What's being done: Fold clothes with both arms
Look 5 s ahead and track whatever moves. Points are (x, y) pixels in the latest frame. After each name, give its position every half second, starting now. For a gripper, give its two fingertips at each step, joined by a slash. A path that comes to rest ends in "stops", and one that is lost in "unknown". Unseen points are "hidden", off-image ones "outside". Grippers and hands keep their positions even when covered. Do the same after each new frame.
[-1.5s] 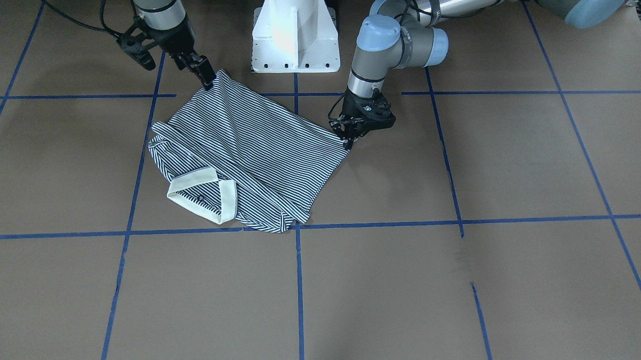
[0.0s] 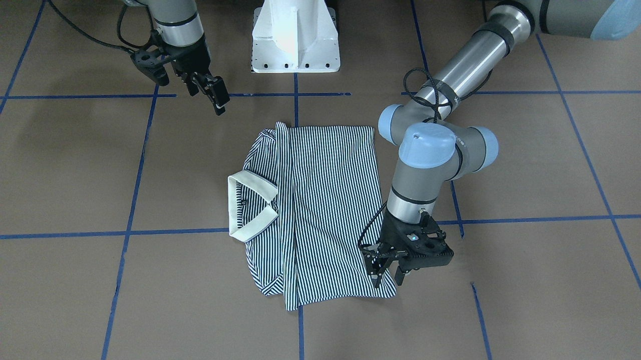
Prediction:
robot's left gripper: (396, 283)/(377, 285) (410, 239)/(388, 238) (412, 231)/(391, 230) (411, 230)/(390, 229) (410, 229)/(389, 228) (409, 228)/(388, 228) stops
robot's right gripper: (222, 114)/(197, 96) (254, 131)/(222, 119) (278, 127)/(248, 123) (283, 119)/(260, 123) (287, 117)/(268, 123) (292, 121)/(274, 127) (294, 125)/(281, 130) (289, 130)/(288, 130) (281, 134)/(281, 134) (254, 130)/(254, 130) (253, 127)/(253, 127)

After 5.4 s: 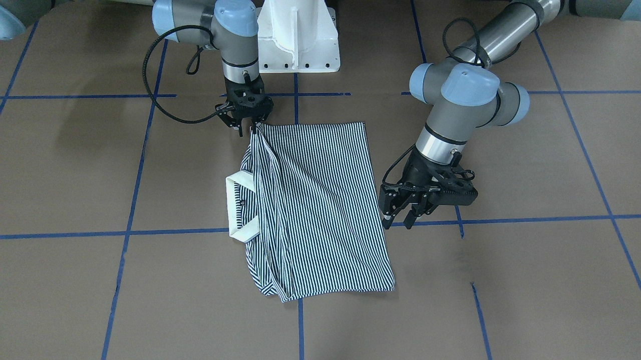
robot's left gripper: (406, 227)/(385, 227) (405, 227)/(384, 227) (404, 227)/(384, 227) (404, 227)/(383, 227) (402, 226)/(382, 225) (400, 224)/(380, 224) (368, 168)/(350, 170) (365, 136)/(349, 140) (365, 131)/(349, 135) stops
robot's right gripper: (253, 134)/(243, 135) (261, 139)/(241, 138) (278, 142)/(257, 137) (273, 142)/(260, 139) (266, 139)/(261, 138) (265, 135)/(264, 135) stops

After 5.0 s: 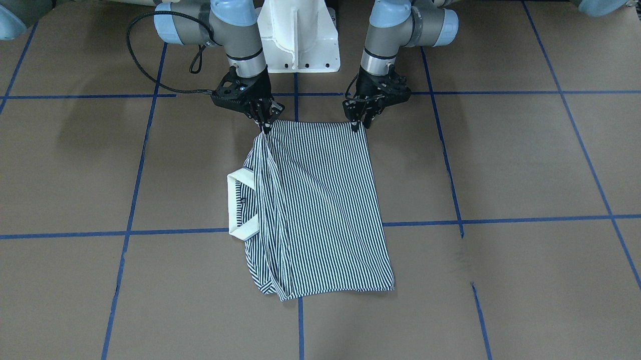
striped shirt with white collar: (311, 210) (309, 200) (307, 191) (306, 181) (308, 203) (309, 216) (309, 220) (310, 221) stops
robot's left gripper: (365, 129)/(353, 132) (360, 128)/(355, 129) (355, 116)/(354, 116) (352, 102)/(351, 102) (366, 163)/(366, 164) (382, 211)/(381, 211) (391, 249)/(388, 250) (397, 258)/(375, 262) (345, 223)/(345, 223) (340, 219)/(340, 219) (348, 233)/(348, 233)
robot's right gripper: (268, 133)/(266, 132) (267, 133)/(266, 132) (265, 127)/(263, 126) (258, 105)/(257, 104) (260, 157)/(258, 156) (267, 218)/(266, 217) (273, 258)/(268, 254) (276, 290)/(251, 265) (284, 258)/(257, 237) (288, 230)/(280, 225) (282, 232)/(282, 232)

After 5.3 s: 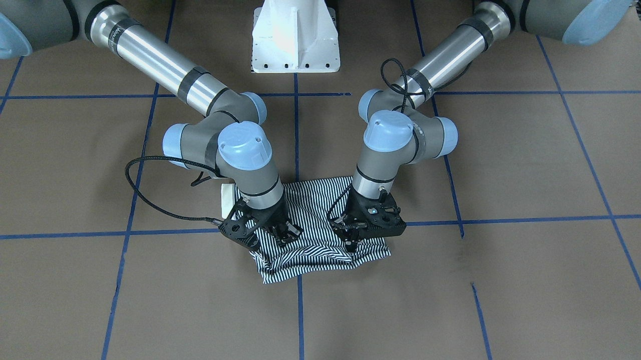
robot's left gripper: (350, 250)/(349, 250) (376, 288)/(376, 288) (418, 300)/(417, 300) (516, 284)/(516, 284) (623, 223)/(618, 221) outside outside outside outside stops
robot's right gripper: (285, 244)/(285, 244) (282, 282)/(282, 282) (244, 307)/(244, 307) (105, 297)/(105, 297) outside outside outside outside outside stops

